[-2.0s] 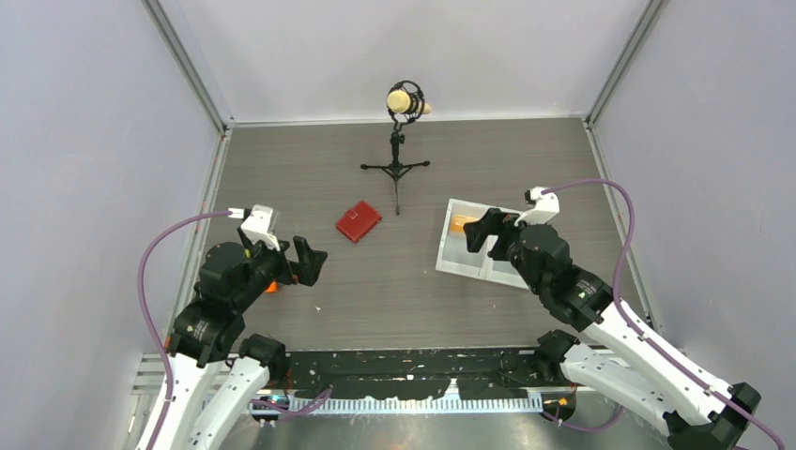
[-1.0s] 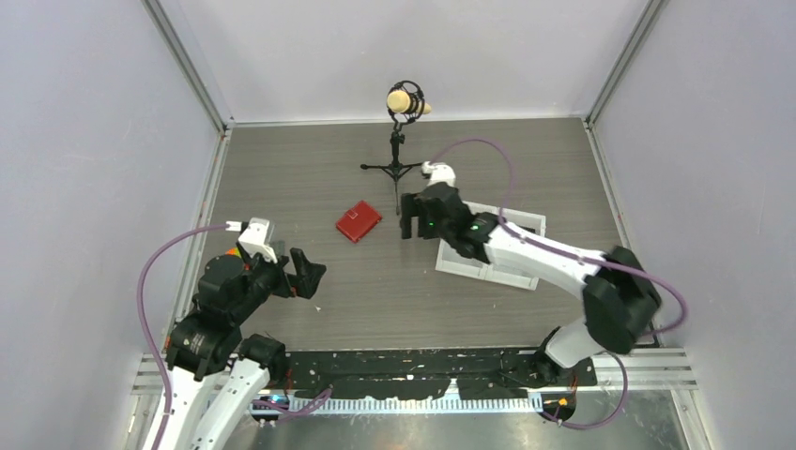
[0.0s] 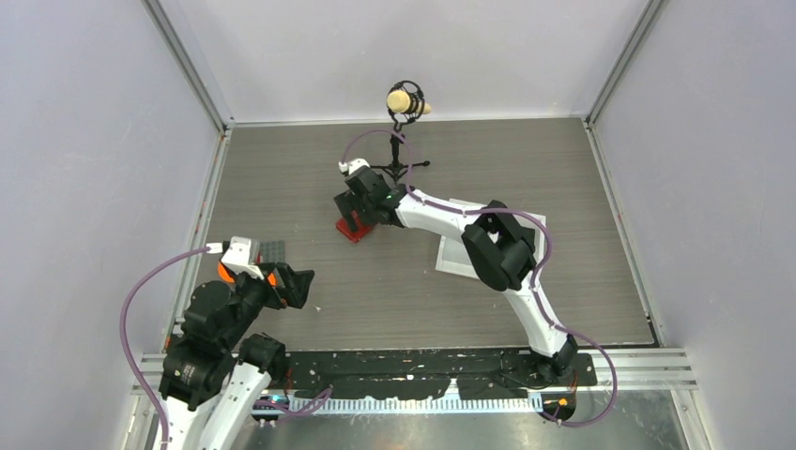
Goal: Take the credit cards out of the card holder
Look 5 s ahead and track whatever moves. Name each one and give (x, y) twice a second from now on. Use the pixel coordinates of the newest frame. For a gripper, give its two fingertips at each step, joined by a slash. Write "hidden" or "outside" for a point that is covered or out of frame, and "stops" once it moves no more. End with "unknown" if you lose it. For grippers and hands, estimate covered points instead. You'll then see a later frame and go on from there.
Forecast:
red card holder: (357, 224) (353, 227) (371, 238) hidden hidden (396, 276) (391, 280) (391, 279) (388, 279) (379, 283) (378, 289)
robot's left gripper: (275, 263)/(312, 269) (278, 264)/(315, 270) (282, 264)/(318, 269) (277, 264)/(313, 267) (257, 265)/(296, 263) (255, 267)/(294, 263) (292, 269)/(321, 267) (321, 275)/(345, 273) (330, 279)/(350, 278) (344, 282)/(361, 282) (360, 279)/(376, 280)
robot's right gripper: (353, 223)/(379, 209) (358, 227)/(372, 218) (388, 240)/(389, 240) (423, 231)/(423, 231) (402, 267)/(403, 264) (389, 297)/(393, 289) (402, 271)/(413, 268) (402, 280)/(413, 280) (398, 280)/(408, 281) (393, 285)/(393, 285) (391, 288)/(392, 288)

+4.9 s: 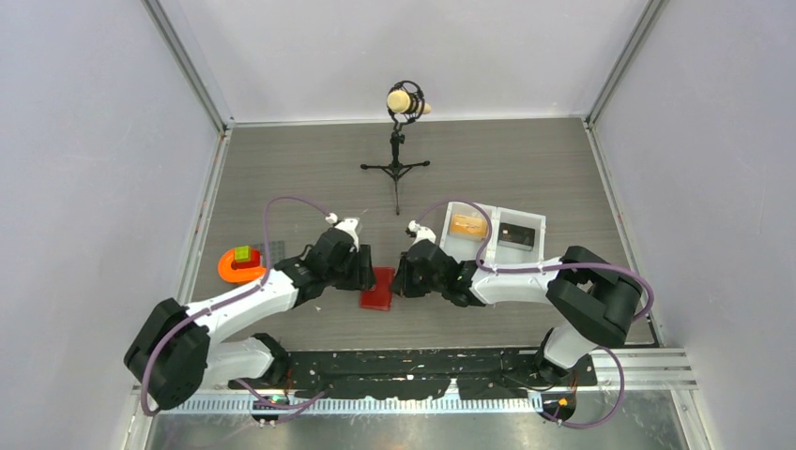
robot's left gripper: (358, 277)/(375, 279) (364, 283)/(379, 284) (371, 282)/(374, 282) (362, 286)/(370, 286) (354, 287)/(368, 287) (365, 288)/(369, 288) (371, 290)/(372, 290) (372, 287)/(373, 287) (371, 288)/(372, 288) (371, 288)/(372, 288) (360, 294)/(361, 294)
robot's right gripper: (391, 288)/(392, 288) (393, 289)/(393, 289) (394, 288)/(395, 288) (400, 286)/(401, 286) (400, 288)/(401, 288) (401, 289)/(401, 289) (388, 286)/(407, 280) (375, 298)/(397, 288) (381, 297)/(400, 289) (380, 298)/(400, 291) (390, 291)/(408, 285)

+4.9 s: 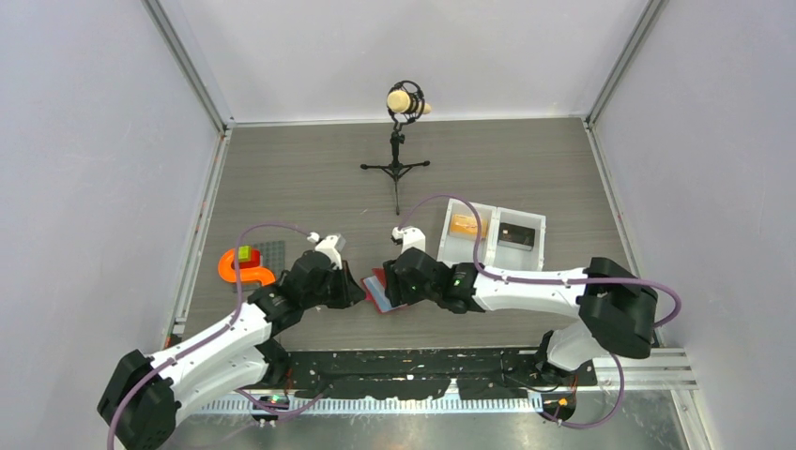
robot's left gripper: (362, 293)/(363, 293) (351, 299)/(353, 299) (344, 300)/(352, 300) (351, 299)/(352, 299) stops
robot's right gripper: (387, 293)/(405, 286) (401, 288)/(418, 283) (407, 283)/(425, 277) (371, 287)/(390, 278) (368, 297)/(393, 284) (370, 299)/(394, 286) (373, 302)/(395, 290) (379, 299)/(401, 288) (379, 295)/(399, 285) (388, 292)/(406, 283) (404, 289)/(420, 282)

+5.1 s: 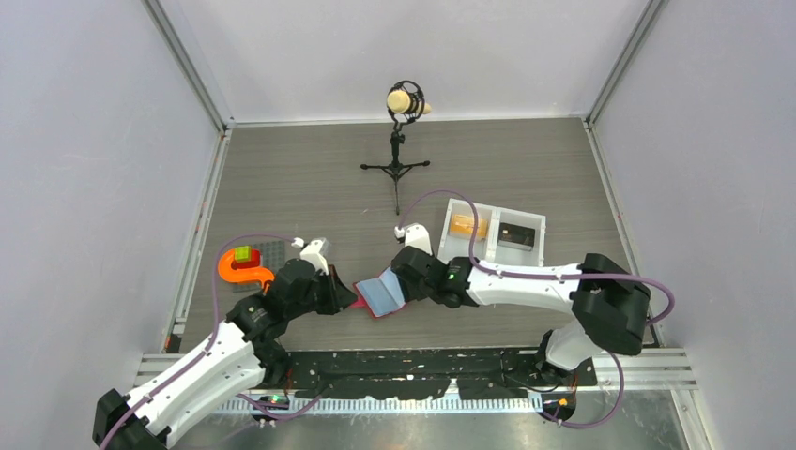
robot's left gripper: (354, 296)/(355, 296) (356, 295)/(357, 295) (358, 293)/(359, 293) (356, 294)/(357, 294) (347, 298)/(348, 298) (343, 301)/(344, 301) (343, 302)/(343, 302) (343, 301)/(344, 301) (343, 292)/(351, 292) (361, 291)/(367, 290) (367, 293)/(374, 292)
robot's right gripper: (405, 286)/(422, 280) (385, 279)/(398, 273) (371, 299)/(389, 290) (376, 299)/(392, 291) (378, 297)/(394, 289) (378, 296)/(395, 288) (378, 295)/(396, 287) (379, 296)/(402, 284) (386, 290)/(401, 282) (388, 285)/(398, 280) (394, 291)/(403, 287)

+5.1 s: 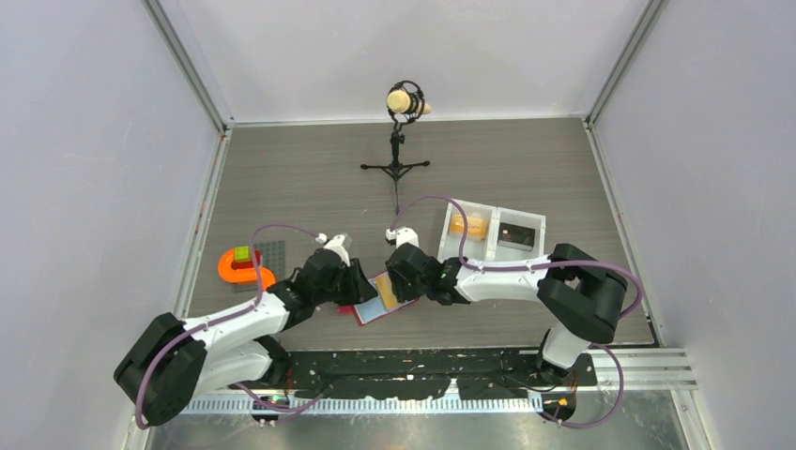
robot's left gripper: (369, 291)/(376, 291) (367, 282)/(374, 281) (371, 277)/(378, 276) (371, 273)/(378, 271) (372, 279)/(380, 277) (374, 278)/(382, 276) (374, 277)/(382, 274) (375, 278)/(383, 275) (379, 280)/(384, 278) (382, 280)/(382, 280) (373, 281)/(373, 281)

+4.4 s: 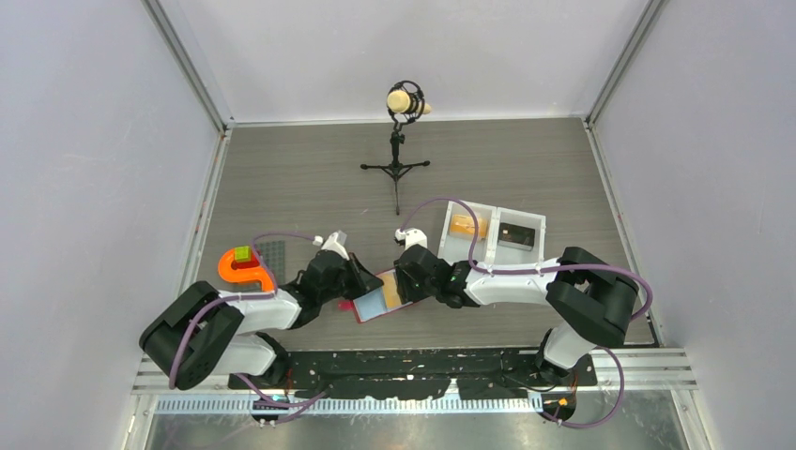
orange credit card with black stripe: (392, 290) (385, 291) (378, 294) (374, 297) (374, 297) (374, 297) (379, 293) (387, 286) (392, 279) (396, 272) (398, 271)
robot's left gripper: (381, 280)/(382, 280) (375, 281)/(375, 281) (366, 284)/(366, 283) (363, 286)/(363, 286) (363, 286)/(364, 285) (366, 287)/(367, 286) (371, 283)/(373, 282) (360, 277)/(369, 273) (360, 274)/(372, 273) (384, 269)/(390, 269) (392, 271)/(392, 271)
robot's right gripper: (399, 291)/(406, 288) (400, 290)/(407, 288) (401, 291)/(409, 288) (383, 293)/(399, 283) (366, 307)/(388, 293) (363, 303)/(382, 292) (371, 300)/(383, 294) (384, 291)/(384, 291) (408, 266)/(409, 266) (399, 268)/(399, 268) (398, 269)/(401, 268)

